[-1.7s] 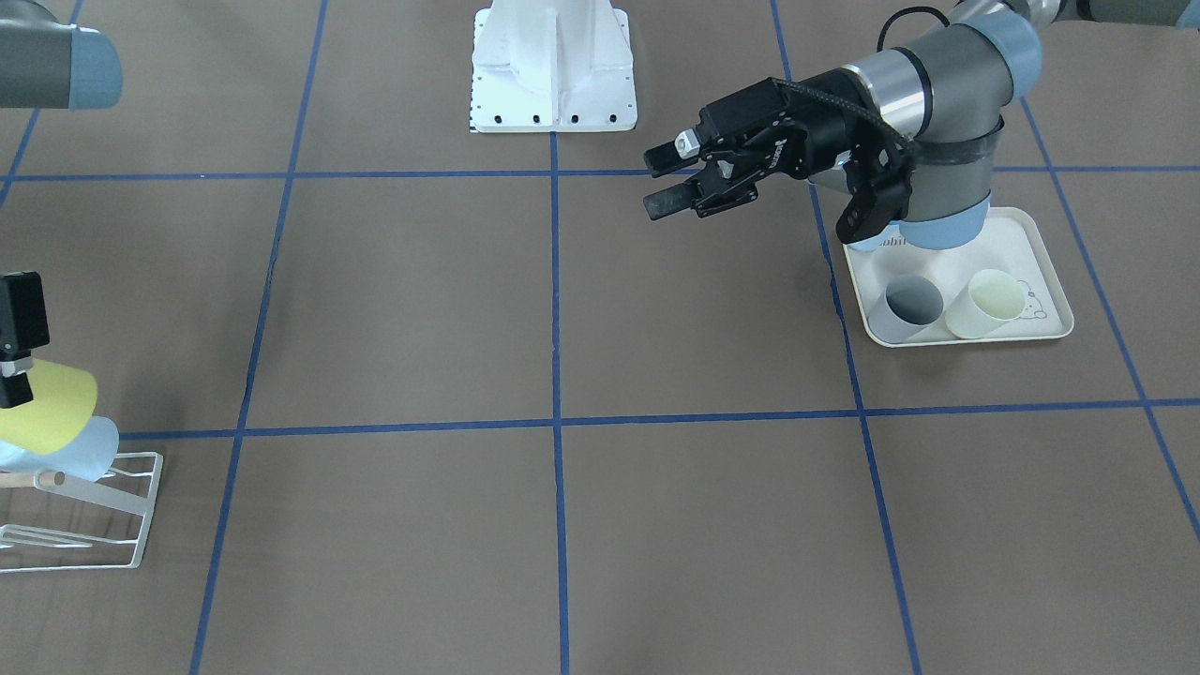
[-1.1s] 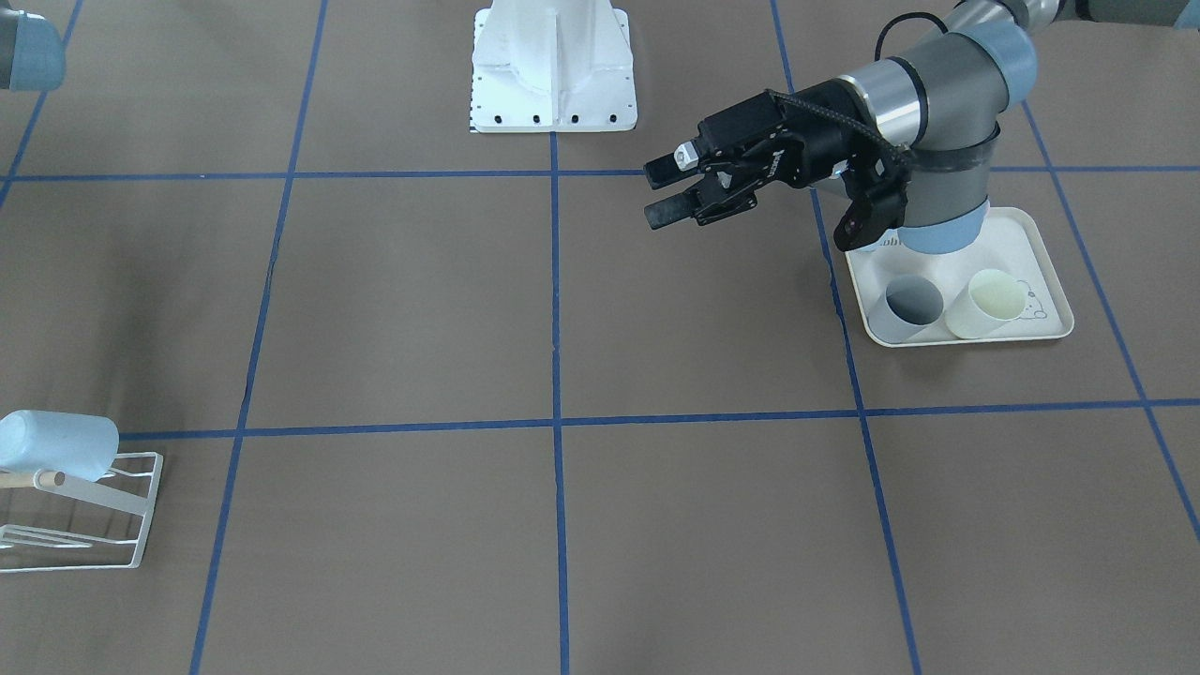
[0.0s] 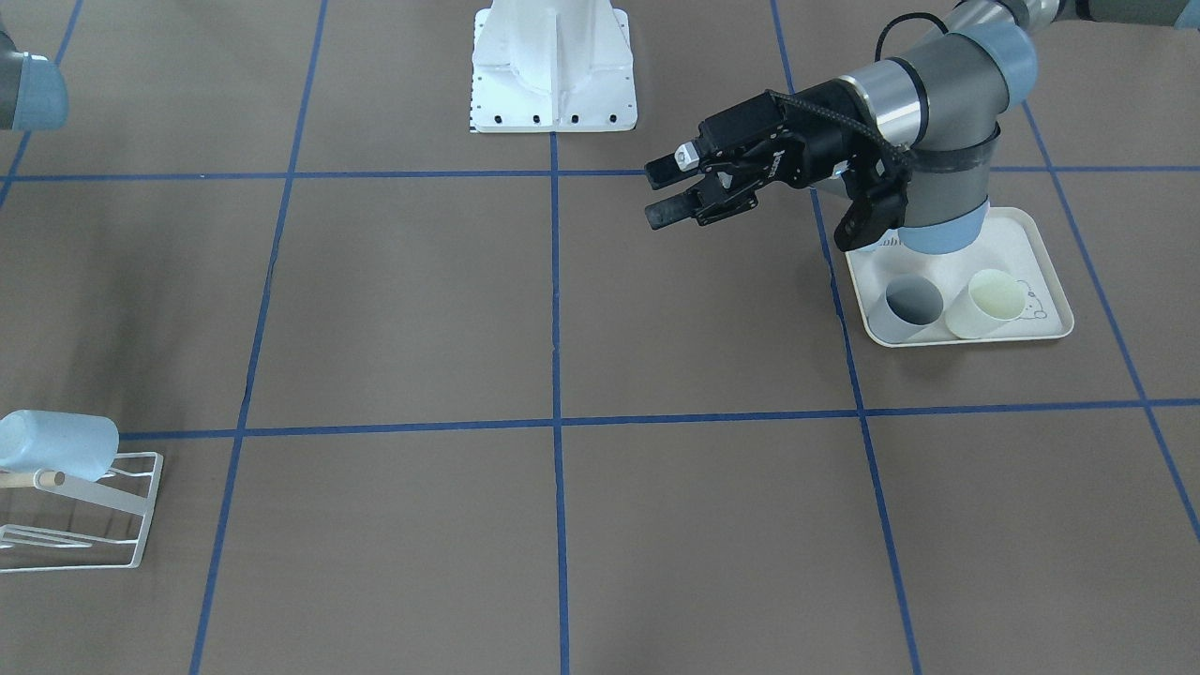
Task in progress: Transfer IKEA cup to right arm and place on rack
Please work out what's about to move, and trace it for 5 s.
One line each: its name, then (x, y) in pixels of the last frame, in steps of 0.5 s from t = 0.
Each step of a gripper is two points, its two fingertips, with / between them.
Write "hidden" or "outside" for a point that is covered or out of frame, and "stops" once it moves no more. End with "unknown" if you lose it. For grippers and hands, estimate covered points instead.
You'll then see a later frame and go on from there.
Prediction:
robot's left gripper: (648, 218)/(648, 179) (647, 217)/(647, 178) (646, 216)/(646, 176) (645, 214)/(645, 174) (645, 212)/(645, 171) (646, 214)/(647, 172) (690, 240)/(686, 195) (885, 303)/(858, 255) (1042, 325)/(991, 292) (1106, 338)/(1049, 319) (1099, 334)/(1044, 322)
robot's right gripper: outside outside outside outside outside outside outside (95, 365)/(13, 370) (251, 325)/(177, 333) (366, 313)/(280, 314) (385, 285)/(294, 283)

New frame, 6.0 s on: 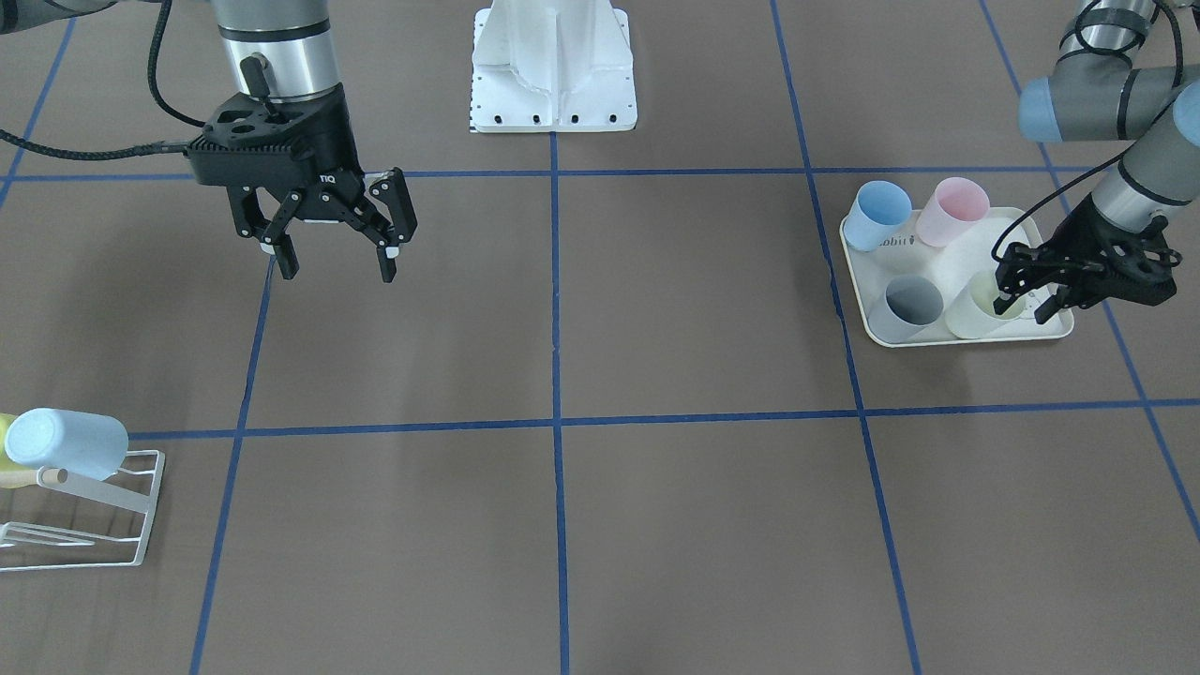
cream white cup: (986, 304) (986, 304) (988, 303) (1030, 293) (1045, 288) (1008, 290) (972, 292) (837, 251) (680, 200) (655, 149) (650, 103)
robot's left gripper: (1035, 319)/(997, 310) (1036, 316)/(998, 307) (1024, 308)/(1001, 303) (1029, 292)/(1027, 292) (1104, 288)/(1102, 287) (1086, 292)/(1085, 292) (937, 279)/(935, 278) (754, 225)/(753, 224) (690, 201)/(689, 200) (675, 160)/(675, 159) (671, 121)/(671, 120)
robot's right gripper: (386, 278)/(295, 276) (387, 277)/(296, 275) (388, 274)/(297, 272) (388, 274)/(298, 273) (393, 274)/(303, 273) (429, 264)/(341, 263) (545, 219)/(471, 221) (595, 196)/(535, 212) (591, 167)/(542, 200) (540, 160)/(502, 191) (537, 118)/(515, 152)

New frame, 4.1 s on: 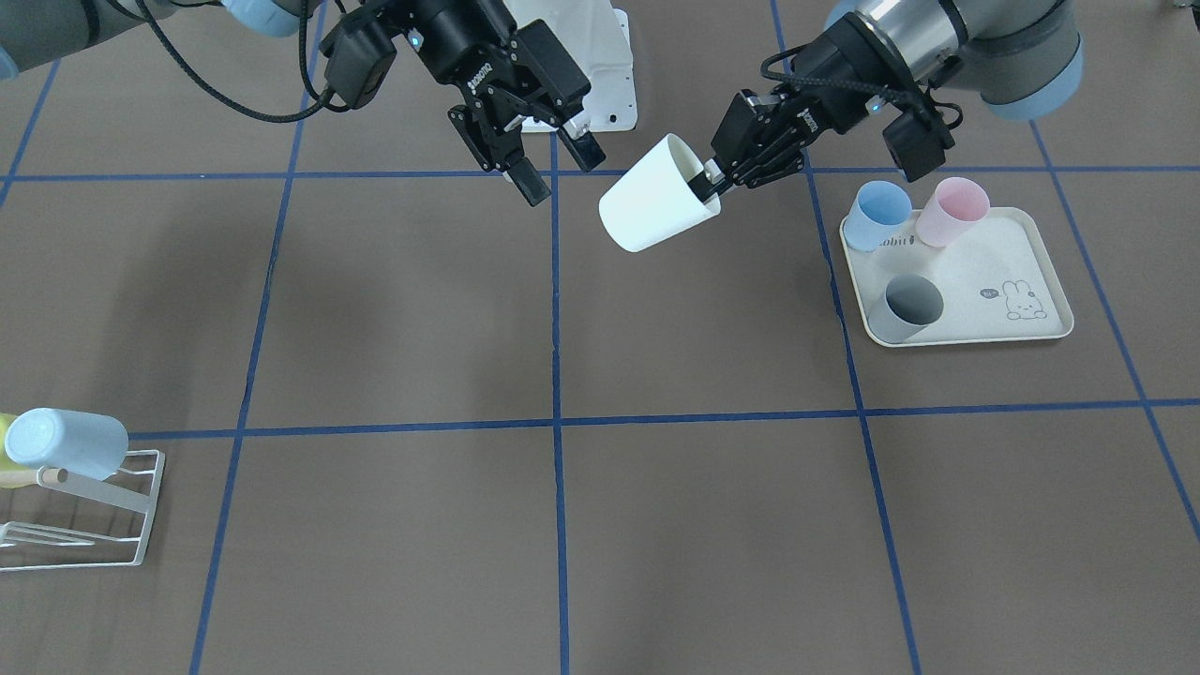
cream white cup: (658, 193) (655, 142) (648, 100) (633, 83) (616, 84) (598, 79) (580, 72) (565, 69) stops
robot's left gripper: (687, 196)/(686, 196) (674, 153)/(674, 152) (669, 119)/(669, 118) (653, 110)/(653, 108) (636, 111)/(636, 110) (619, 104)/(619, 102) (605, 96)/(605, 94) (585, 95)/(585, 94) (581, 103)/(581, 101) stops
robot's right gripper: (585, 165)/(538, 198) (537, 157)/(501, 188) (537, 113)/(517, 147) (539, 94)/(524, 130) (537, 88)/(528, 122) (532, 89)/(529, 121) (526, 89)/(530, 119) (526, 94)/(530, 122) (525, 93)/(530, 122) (525, 93)/(530, 122) (533, 104)/(537, 124)

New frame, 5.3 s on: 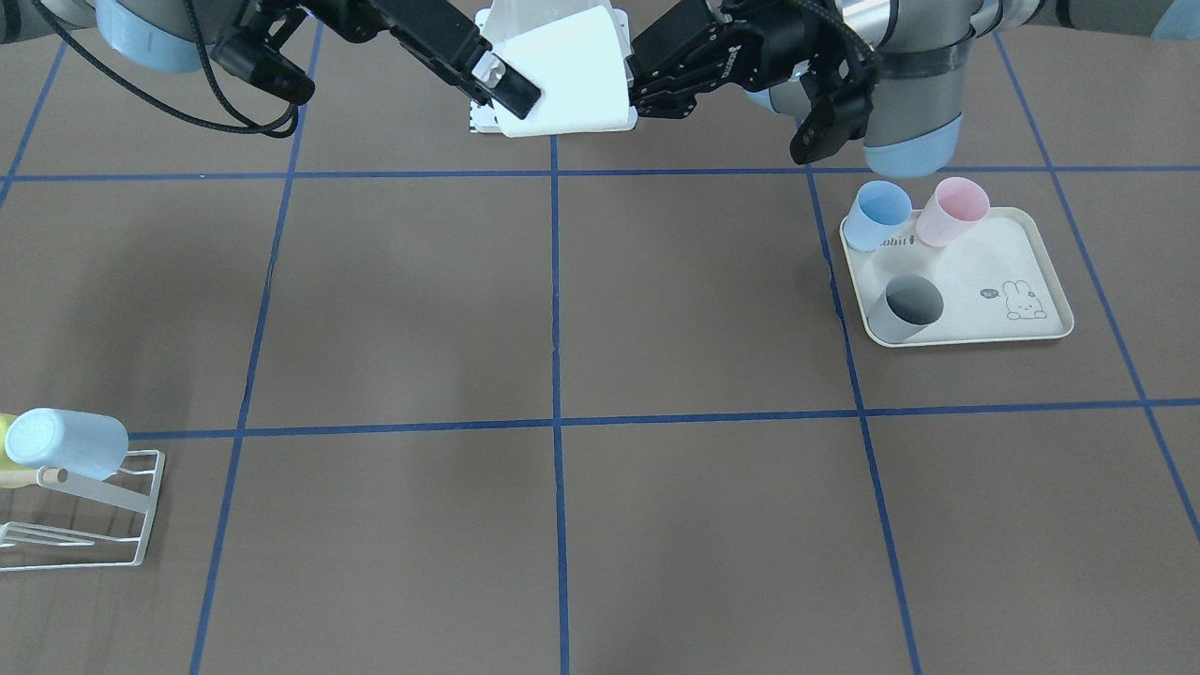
cream white cup: (561, 73) (538, 94) (515, 115) (417, 168) (249, 251) hidden hidden hidden hidden hidden hidden
robot's left gripper: (579, 103)/(579, 102) (581, 117)/(581, 88) (594, 130)/(593, 85) (598, 136)/(597, 92) (601, 147)/(600, 107) (603, 164)/(601, 127) stops
robot's right gripper: (535, 103)/(539, 121) (535, 101)/(540, 118) (520, 110)/(524, 130) (405, 195)/(409, 212) (199, 266)/(186, 280) outside outside outside outside outside outside

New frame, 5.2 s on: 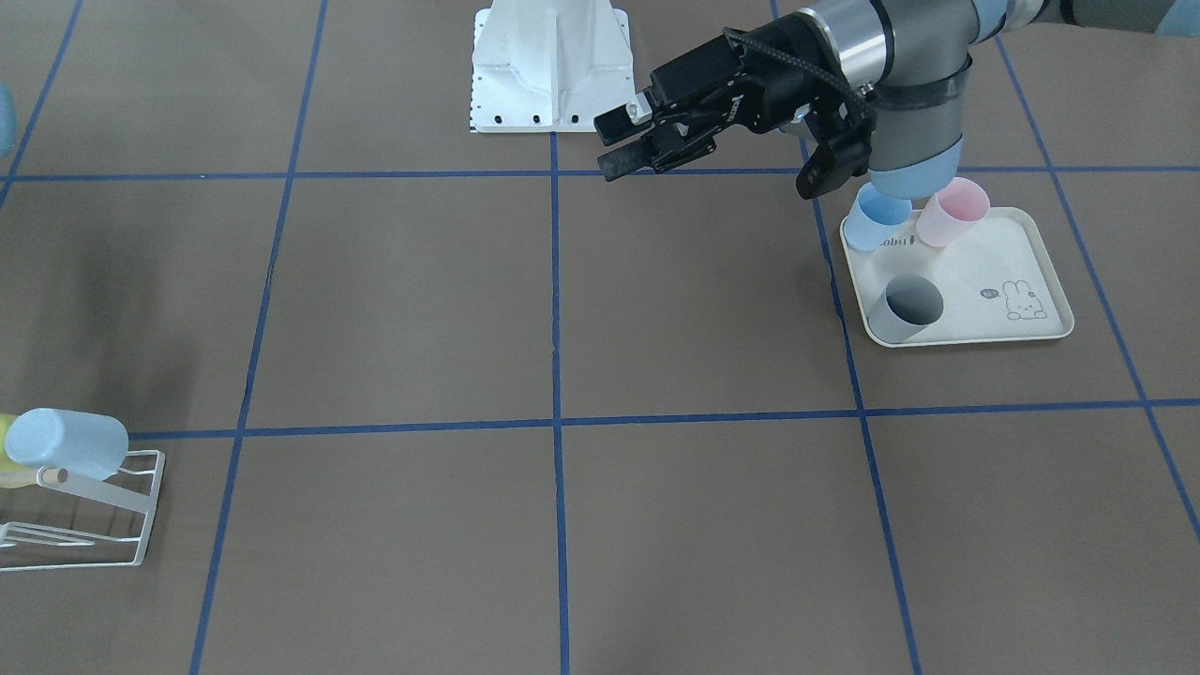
robot's left gripper: (601, 170)/(599, 134) (602, 170)/(599, 134) (602, 170)/(600, 134) (601, 169)/(599, 133) (600, 169)/(598, 133) (606, 185)/(599, 149) (684, 199)/(655, 164) (847, 206)/(805, 182) (976, 204)/(929, 197) (1004, 214)/(957, 213) (1007, 199)/(960, 199)
robot's right gripper: outside outside outside outside outside outside outside (123, 329)/(58, 331) (194, 316)/(132, 321) (215, 315)/(154, 319) (231, 314)/(171, 318)

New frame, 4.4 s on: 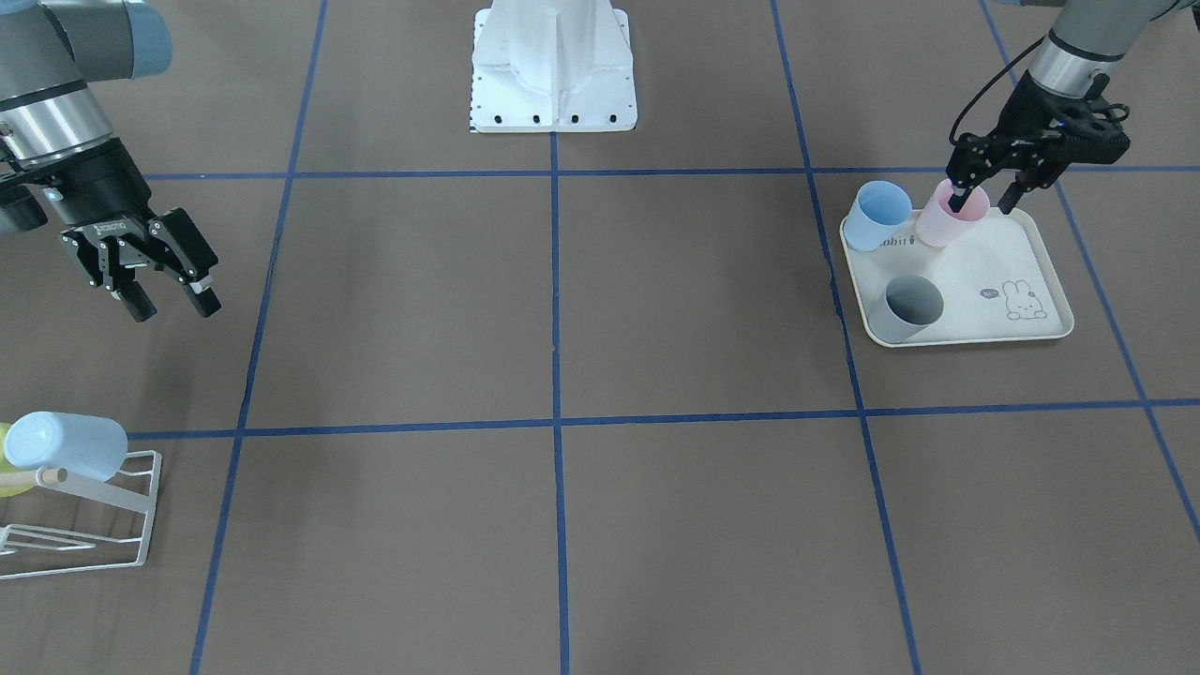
pink cup: (952, 212) (952, 212) (952, 212) (952, 212) (952, 212) (951, 211) (952, 208) (978, 188) (941, 189) (817, 219) (722, 202)
robot's left gripper: (1000, 212)/(954, 210) (1010, 208)/(964, 208) (1003, 186)/(950, 186) (1007, 188)/(952, 189) (1007, 194)/(950, 196) (1001, 202)/(949, 203) (976, 207)/(971, 207) (1028, 171)/(1027, 171) (987, 194)/(985, 194) (852, 230)/(851, 230) (752, 210)/(750, 210)
robot's right gripper: (210, 315)/(149, 320) (226, 314)/(166, 319) (236, 312)/(176, 316) (238, 306)/(178, 312) (238, 304)/(178, 310) (238, 304)/(178, 310) (237, 304)/(178, 310) (239, 304)/(179, 310) (294, 299)/(238, 306) (427, 263)/(367, 267) (522, 207)/(457, 213)

